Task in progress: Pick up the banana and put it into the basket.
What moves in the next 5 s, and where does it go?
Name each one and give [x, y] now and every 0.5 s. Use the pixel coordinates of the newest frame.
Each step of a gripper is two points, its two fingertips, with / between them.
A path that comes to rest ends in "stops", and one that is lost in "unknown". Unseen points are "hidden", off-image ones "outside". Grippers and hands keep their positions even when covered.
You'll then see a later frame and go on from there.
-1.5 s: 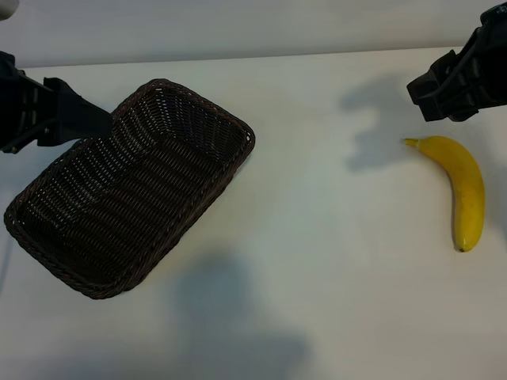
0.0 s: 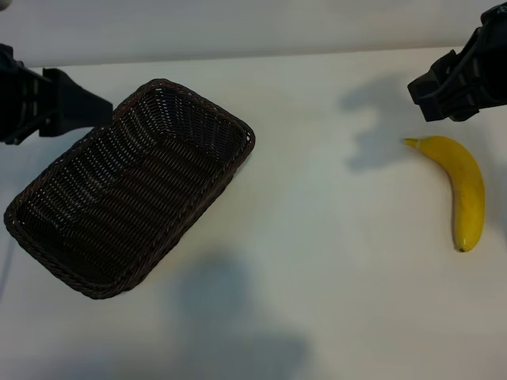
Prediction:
robot's left gripper: [76, 115]/[107, 114] [61, 149]/[94, 139] outside/[24, 216] outside/[11, 224] outside/[33, 232] outside/[26, 237] outside/[32, 229] [20, 257]/[51, 231] [32, 268]/[62, 241] [47, 257]/[56, 248] [49, 253]/[58, 245]

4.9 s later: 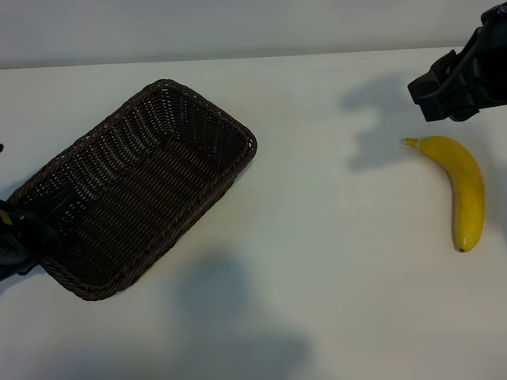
dark brown wicker basket: [130, 190] [156, 167] [183, 144] [205, 128] [223, 138] [250, 147] [268, 151] [276, 147] [281, 147] stops
robot's left gripper: [48, 254]/[57, 245] [69, 252]/[79, 246] [75, 192]/[85, 188] [111, 151]/[119, 146] [143, 131]/[151, 128] [158, 136]/[167, 134] [181, 139]/[190, 137] [189, 139]/[197, 137] [186, 139]/[215, 132] [178, 119]/[211, 112] [150, 94]/[187, 92]

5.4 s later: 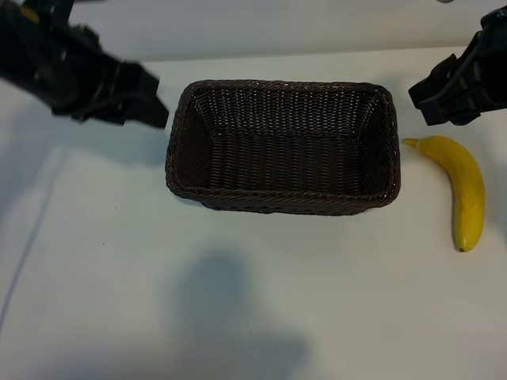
robot's left gripper: [127, 111]/[164, 114] [105, 122]/[144, 130] [106, 149]/[144, 158] [106, 149]/[143, 159] [103, 149]/[141, 159] [103, 149]/[141, 159] [103, 149]/[141, 159] [103, 150]/[141, 160] stops
robot's right gripper: [417, 96]/[456, 72] [417, 97]/[456, 72] [422, 100]/[462, 74] [425, 118]/[467, 87] [452, 121]/[499, 95] [449, 142]/[495, 122] [447, 153]/[490, 139] [437, 167]/[477, 153] [433, 179]/[471, 166] stops

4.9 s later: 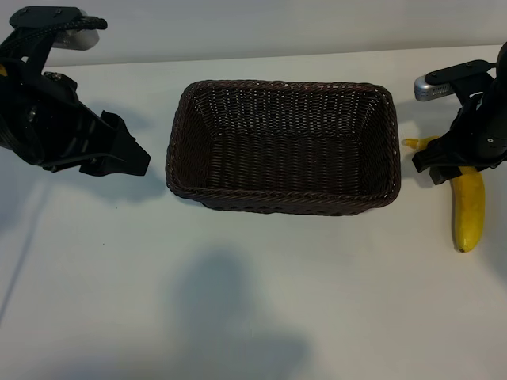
yellow banana: [460, 184] [459, 185] [457, 186] [460, 184] [449, 197] [449, 195] [457, 179] [453, 162] [432, 143] [406, 128] [354, 125]
robot's right gripper: [436, 178]/[471, 167] [436, 182]/[471, 170] [448, 180]/[467, 173] [438, 182]/[472, 171] [432, 192]/[466, 181] [436, 195]/[460, 188] [438, 193]/[462, 185] [451, 145]/[477, 137] [461, 113]/[489, 105] [387, 130]/[413, 120] [335, 118]/[360, 110]

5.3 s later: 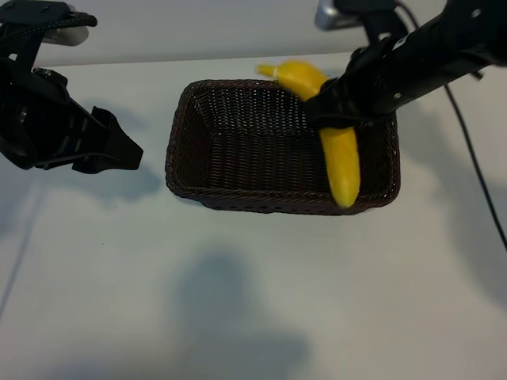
yellow banana: [325, 123] [309, 116] [303, 122] [297, 128] [292, 143] [289, 161] stops
robot's right gripper: [311, 121]/[335, 114] [294, 112]/[316, 105] [293, 117]/[313, 107] [292, 117]/[313, 105] [291, 117]/[319, 102] [351, 91]/[385, 77] [400, 79]/[436, 63] [418, 92]/[455, 75] [444, 104]/[485, 86] [463, 100]/[505, 82] [473, 100]/outside

